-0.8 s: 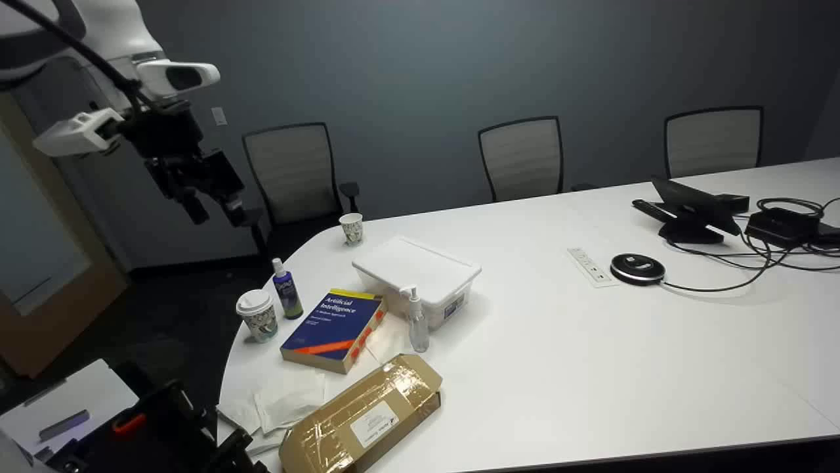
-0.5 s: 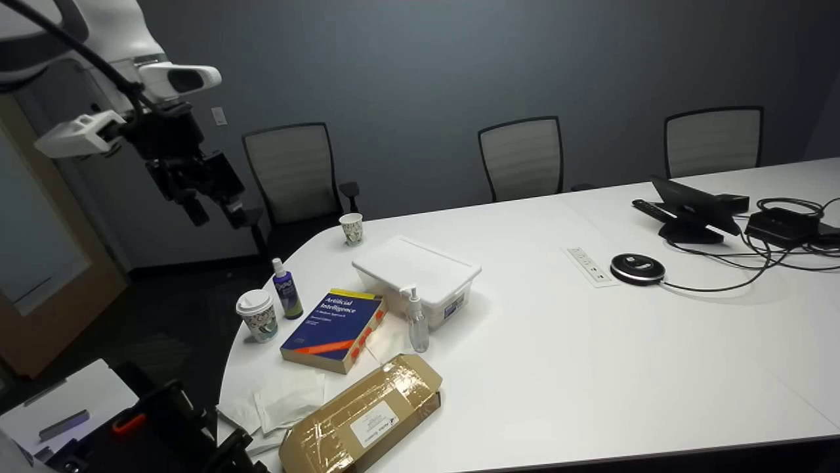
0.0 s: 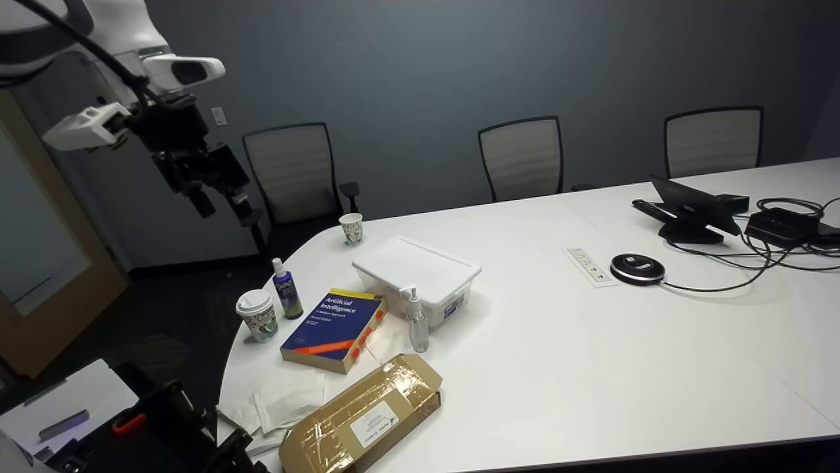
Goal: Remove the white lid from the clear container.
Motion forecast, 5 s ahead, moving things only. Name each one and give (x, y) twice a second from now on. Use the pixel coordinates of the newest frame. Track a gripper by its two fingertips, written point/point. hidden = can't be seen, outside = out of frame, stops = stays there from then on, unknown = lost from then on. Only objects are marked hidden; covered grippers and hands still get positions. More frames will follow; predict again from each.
white plastic lid: (417, 267) (417, 267) (417, 267) (417, 267) (417, 267) (417, 267) (417, 267) (418, 268) (420, 269) (425, 273) (438, 277)
gripper: (248, 215)/(212, 214) (301, 162)/(271, 164) (348, 145)/(323, 149) (369, 178)/(348, 179) (368, 217)/(348, 216) (373, 237)/(352, 235) (386, 245)/(363, 244) (388, 253)/(365, 252) (389, 256)/(368, 255) (392, 263)/(371, 261) (409, 258)/(388, 258)

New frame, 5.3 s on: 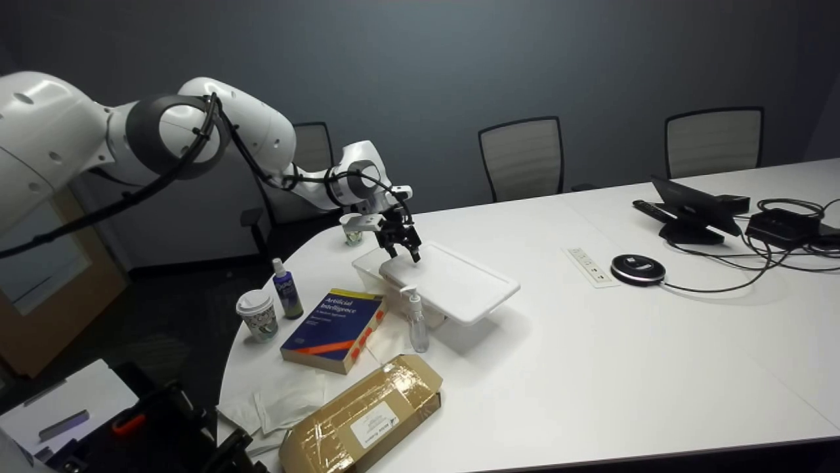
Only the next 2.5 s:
white plastic lid: (449, 280) (462, 286) (469, 298) (480, 312) (495, 325) (510, 338)
gripper: (417, 260)/(397, 259) (427, 266)/(408, 265) (433, 271)/(415, 271) (429, 275)/(413, 274) (423, 264)/(407, 263) (407, 236)/(391, 234)

